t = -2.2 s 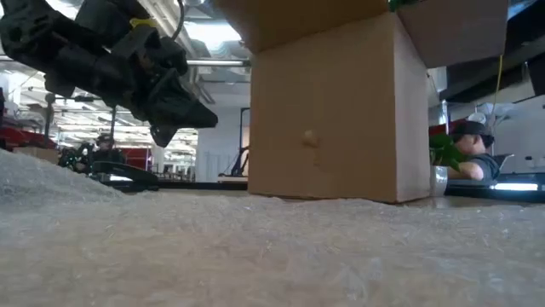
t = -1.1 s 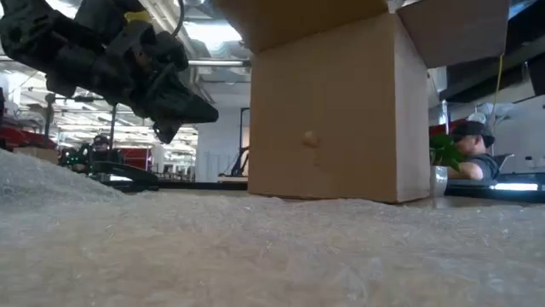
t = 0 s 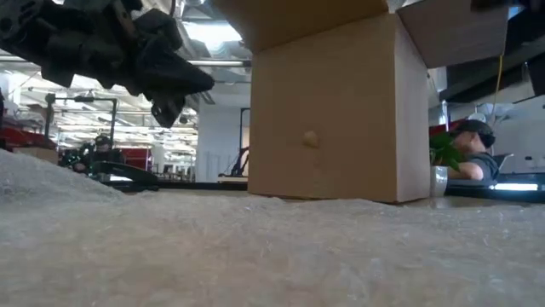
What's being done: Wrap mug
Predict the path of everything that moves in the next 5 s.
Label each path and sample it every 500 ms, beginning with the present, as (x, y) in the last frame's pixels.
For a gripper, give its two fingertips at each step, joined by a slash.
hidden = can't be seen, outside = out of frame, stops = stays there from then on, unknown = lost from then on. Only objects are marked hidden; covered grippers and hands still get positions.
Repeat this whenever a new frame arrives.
open cardboard box: (345, 98) (345, 98) (339, 98) (331, 98) (322, 97) (300, 97) (271, 98) stops
left gripper: (212, 84)/(212, 79) (208, 59)/(206, 53) (204, 55)/(203, 48) (201, 55)/(200, 49) (197, 54)/(196, 48) (192, 42)/(191, 36) (172, 20)/(170, 14) (160, 18)/(159, 12) (158, 26)/(156, 20) outside outside
right gripper: (472, 9)/(474, 4) (440, 128)/(443, 122) (412, 154)/(415, 149) (385, 146)/(388, 142) (356, 138)/(358, 134) (309, 129)/(310, 126) (258, 135)/(260, 131) (292, 87)/(294, 81) (382, 35)/(385, 29) (422, 50)/(425, 45) (425, 53)/(427, 47)

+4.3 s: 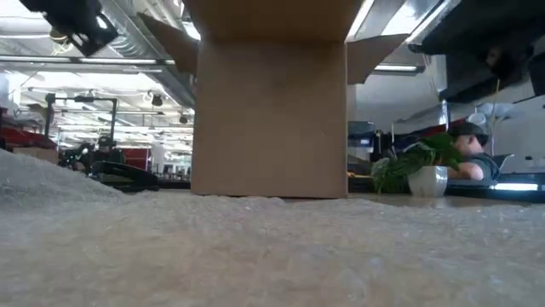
blue and white mug: hidden hidden hidden hidden hidden hidden hidden (6, 80) (31, 61) (83, 71) (197, 72)
left gripper: outside outside outside outside outside outside outside outside (39, 19)/(23, 15) (75, 9)/(47, 7) outside
right gripper: (422, 49)/(424, 44) (424, 52)/(426, 47) (427, 55)/(428, 49) (429, 57)/(430, 51) (429, 57)/(430, 51) (429, 57)/(430, 51) (429, 57)/(430, 51) (431, 63)/(433, 57) (439, 77)/(442, 70) outside outside

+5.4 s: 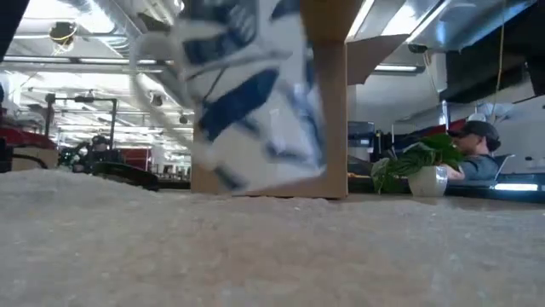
blue and white mug: (242, 96) (233, 101) (234, 122) (238, 121) (245, 125) stops
bubble wrap sheet: (267, 246) (267, 246) (267, 246) (267, 246) (267, 246) (267, 246) (267, 246) (267, 246) (267, 246) (272, 242) (278, 236)
left gripper: (234, 7)/(217, 4) (238, 21)/(223, 17) (247, 52)/(227, 47) (253, 53)/(230, 48) (254, 43)/(220, 42) (202, 51)/(167, 52) (138, 64)/(105, 65) (114, 84)/(77, 86) (110, 91)/(71, 96) stops

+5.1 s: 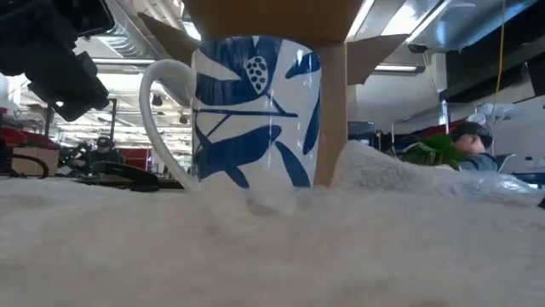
bubble wrap sheet: (279, 235) (272, 243) (268, 247) (268, 247) (268, 247) (268, 247) (268, 247) (268, 247) (292, 236) (325, 210) (325, 185)
left gripper: (108, 94)/(70, 96) (111, 96)/(72, 96) (110, 95)/(71, 96) (102, 91)/(66, 96) (131, 93)/(121, 82) (158, 84)/(152, 66) (159, 67)/(159, 55) (159, 67)/(162, 55) (140, 51)/(137, 33) (122, 24)/(114, 2) (102, 20)/(86, 0)
right gripper: (538, 206)/(543, 196) outside outside outside (523, 153)/(527, 158) outside outside outside outside outside outside

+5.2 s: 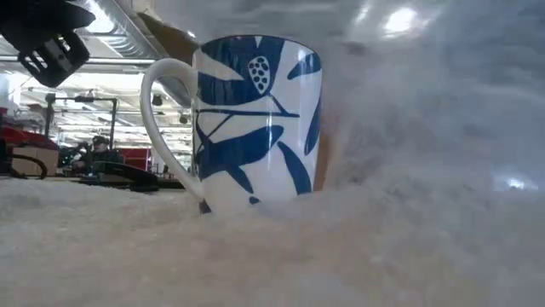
bubble wrap sheet: (325, 175) (301, 163) (287, 158) (281, 158) (264, 158) (232, 160) (200, 162) (225, 159) (252, 158) (279, 157) (279, 157)
left gripper: (95, 18)/(75, 0) outside outside outside (92, 56)/(83, 44) outside outside outside outside outside outside

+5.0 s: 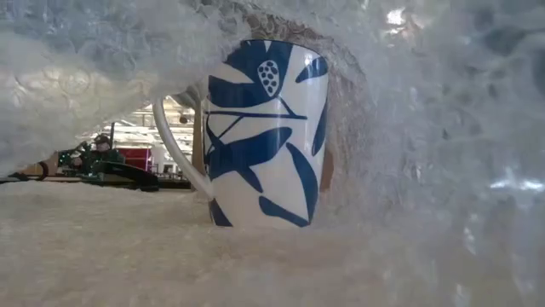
bubble wrap sheet: (279, 157) (279, 157) (240, 159) (201, 162) (186, 157) (172, 153) (205, 157) (254, 153) (267, 154) (242, 156) (218, 159)
left gripper: outside outside outside outside outside outside (211, 49)/(198, 36) (216, 56)/(203, 42) (221, 63)/(207, 48) (223, 65)/(210, 50) (226, 68)/(213, 53)
right gripper: outside outside outside (213, 10)/(243, 15) (200, 9)/(231, 15) (188, 7)/(219, 14) (247, 9)/(272, 12) outside outside outside outside

